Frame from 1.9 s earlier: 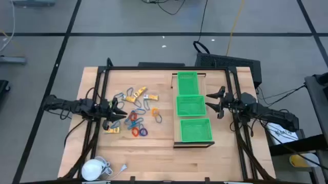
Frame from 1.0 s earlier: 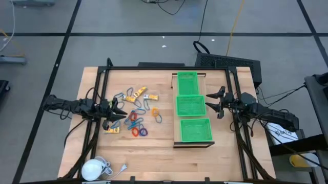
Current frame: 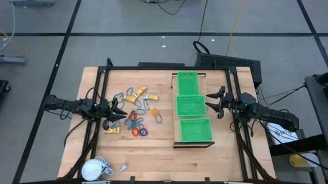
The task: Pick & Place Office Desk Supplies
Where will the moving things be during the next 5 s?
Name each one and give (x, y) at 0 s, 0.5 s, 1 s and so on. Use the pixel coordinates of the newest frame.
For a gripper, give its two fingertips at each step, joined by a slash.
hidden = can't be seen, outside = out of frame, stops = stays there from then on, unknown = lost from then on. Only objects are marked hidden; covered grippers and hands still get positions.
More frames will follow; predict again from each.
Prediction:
robot's left gripper: (127, 115)/(126, 117) (127, 115)/(126, 117) (127, 114)/(126, 116) (124, 108)/(123, 111) (130, 107)/(130, 109) (143, 112)/(145, 117) (135, 102)/(137, 109) (129, 95)/(132, 103) (130, 98)/(131, 105) (130, 101)/(131, 105) (134, 98)/(135, 102)

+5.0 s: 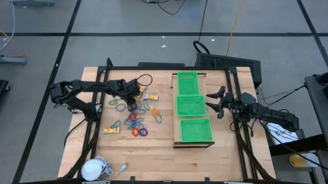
yellow tube with white cap: hidden (145, 91) (157, 83) (166, 82) (175, 81) (186, 77) (185, 75) (191, 90) stops
robot's left gripper: (134, 98)/(135, 102) (145, 92)/(146, 95) (160, 83)/(161, 86) (165, 83)/(166, 87) (173, 82)/(173, 86) (188, 78)/(189, 81) (186, 74)/(188, 77) (185, 71)/(188, 77) (188, 86)/(187, 93) (188, 96)/(189, 105) (178, 90)/(178, 99)
robot's right gripper: (205, 105)/(205, 98) (205, 105)/(205, 98) (205, 104)/(206, 98) (205, 104)/(206, 97) (205, 104)/(206, 97) (205, 103)/(206, 96) (205, 103)/(206, 96) (205, 103)/(206, 96) (205, 103)/(206, 97) (205, 103)/(206, 97) (209, 94)/(211, 87)

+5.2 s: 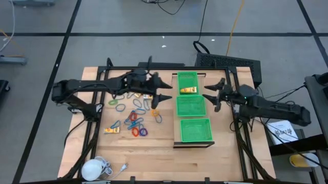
yellow tube with white cap: (140, 92) hidden hidden (141, 90) (145, 86) (148, 82) (157, 83) (166, 85) (168, 86) (170, 88) (171, 88)
robot's left gripper: (171, 88)/(171, 97) (152, 88)/(156, 96) (135, 87)/(141, 92) (136, 91)/(141, 97) (138, 93)/(141, 96) (144, 87)/(146, 89) (161, 84)/(163, 88) (164, 85)/(165, 89) (168, 88)/(169, 93) stops
robot's right gripper: (202, 94)/(203, 87) (195, 94)/(196, 86) (195, 95)/(196, 87) (195, 95)/(196, 87) (195, 95)/(196, 87) (195, 95)/(196, 87) (194, 95)/(195, 87) (188, 92)/(189, 84) (179, 91)/(180, 82) (170, 93)/(171, 82) (171, 90)/(171, 84)

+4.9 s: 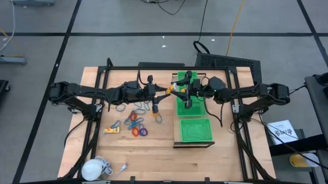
yellow tube with white cap: (171, 88) (171, 88) (172, 87) (185, 85) (194, 83) (192, 81) stops
robot's left gripper: (169, 90)/(170, 94) (169, 90)/(170, 94) (166, 84)/(169, 95) (161, 84)/(165, 97) stops
robot's right gripper: (171, 91)/(171, 84) (171, 89)/(171, 85) (172, 87)/(173, 83) (185, 80)/(186, 77) (194, 84)/(195, 81) (191, 81)/(192, 77) (186, 83)/(187, 79) (191, 84)/(191, 80) (190, 84)/(191, 80) (190, 86)/(191, 78) (195, 79)/(198, 72)

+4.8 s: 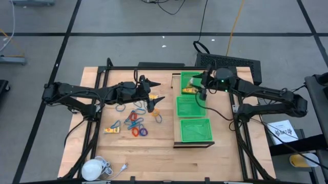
yellow tube with white cap: (151, 97) (151, 97) (151, 97) (151, 97) (151, 97) (151, 97) (151, 97) (151, 97) (151, 97) (151, 95) (154, 90)
robot's left gripper: (161, 84)/(165, 97) (160, 85)/(164, 97) (160, 85)/(165, 97) (160, 85)/(164, 97) (160, 85)/(164, 98) (150, 91)/(154, 102) (142, 86)/(148, 96) (147, 92)/(150, 102) (147, 93)/(150, 102) (149, 96)/(151, 100) (153, 87)/(154, 90)
robot's right gripper: (191, 84)/(193, 76) (198, 80)/(201, 74) (195, 81)/(198, 75) (191, 82)/(193, 79) (191, 80)/(192, 77) (201, 81)/(202, 78) (201, 83)/(203, 79) (199, 85)/(203, 77) (200, 86)/(203, 78) (198, 89)/(201, 82) (197, 86)/(200, 79)

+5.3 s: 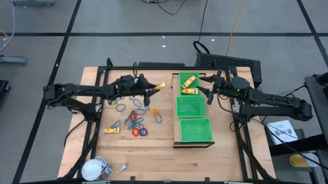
yellow tube with white cap: (158, 86) (162, 90) (163, 91) (163, 91) (163, 90) (167, 88) (177, 83) (186, 78) stops
robot's left gripper: (159, 87)/(160, 91) (163, 91)/(164, 95) (163, 91)/(164, 95) (163, 91)/(163, 95) (163, 91)/(163, 95) (162, 90)/(164, 97) (160, 90)/(162, 102) stops
robot's right gripper: (196, 86)/(199, 79) (187, 92)/(188, 84) (171, 94)/(173, 83) (164, 94)/(165, 84) (165, 92)/(165, 86) (165, 91)/(165, 86) (176, 80)/(177, 76) (191, 77)/(193, 73) (190, 79)/(192, 75) stops

